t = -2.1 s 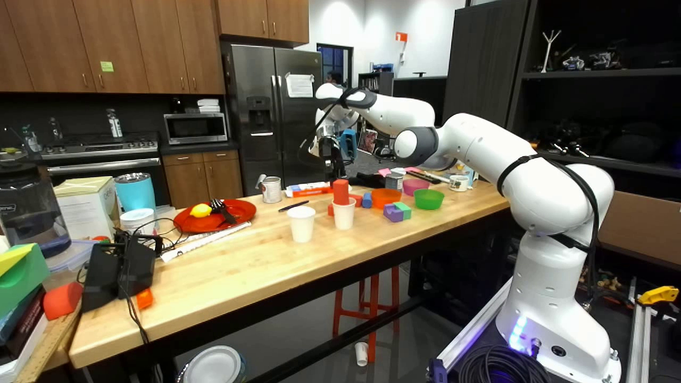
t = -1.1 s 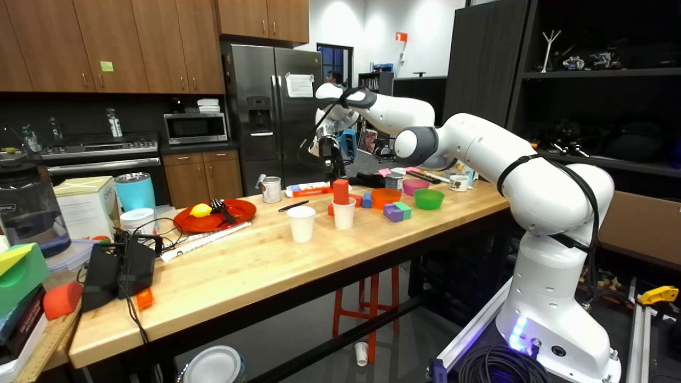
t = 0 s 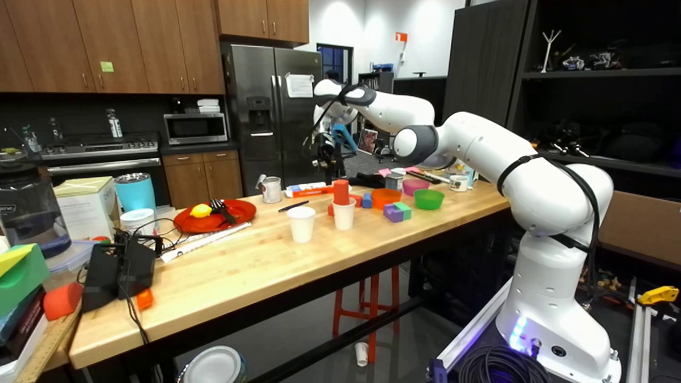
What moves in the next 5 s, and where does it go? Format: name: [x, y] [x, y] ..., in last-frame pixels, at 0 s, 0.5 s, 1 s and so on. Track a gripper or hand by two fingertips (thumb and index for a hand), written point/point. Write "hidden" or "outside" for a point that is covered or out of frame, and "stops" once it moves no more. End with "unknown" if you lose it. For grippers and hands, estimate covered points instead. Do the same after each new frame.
gripper: [329, 184]/[318, 173] [325, 170]/[305, 161] [319, 160]/[292, 155] [313, 154]/[283, 151] [307, 158]/[277, 154] [290, 165]/[266, 164] [278, 174]/[263, 173] [277, 173]/[262, 173] [265, 158]/[259, 156] [260, 151]/[262, 149] [267, 155]/[273, 153]

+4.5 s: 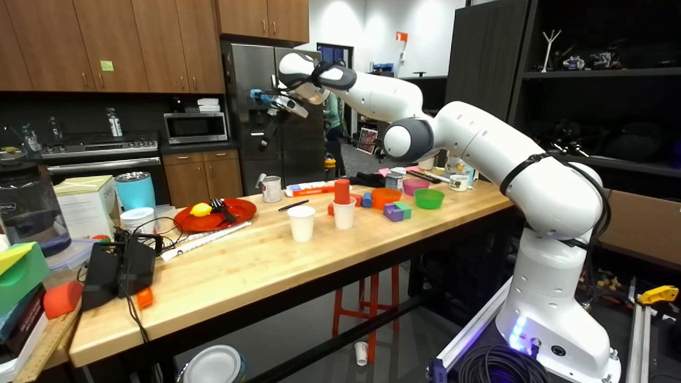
white paper cup: [302, 223] [302, 223] [302, 223] [302, 223] [302, 223] [302, 223] [305, 225] [310, 227] [315, 228] stops
gripper: [261, 151]/[262, 149] [268, 156]/[274, 153] [281, 155]/[287, 151] [283, 163]/[291, 159] [295, 170]/[306, 166] [282, 186]/[296, 181] [283, 212]/[301, 205] [287, 216]/[306, 209] [300, 220]/[320, 212] stops

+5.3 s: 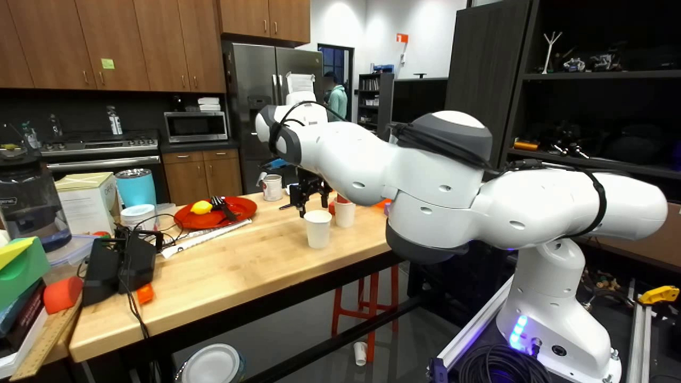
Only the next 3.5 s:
white paper cup: [344, 214] [344, 214] [353, 211] [364, 208] stops
long red block: [343, 199] [343, 199] [358, 199] [375, 201] [381, 206] stops
human hand on the left: outside outside outside outside [42, 147]/[45, 152] [171, 144]/[174, 148] [252, 134]/[254, 137] outside
human hand on the right: outside outside outside outside [49, 137]/[55, 142] [172, 131]/[176, 136] [252, 126]/[255, 129] outside
gripper: [305, 219]/[324, 209] [306, 220]/[326, 210] [323, 213]/[342, 202] [322, 213]/[341, 202] [322, 213]/[341, 202] [329, 212]/[348, 200] [392, 179]/[412, 163] [422, 148]/[445, 133]

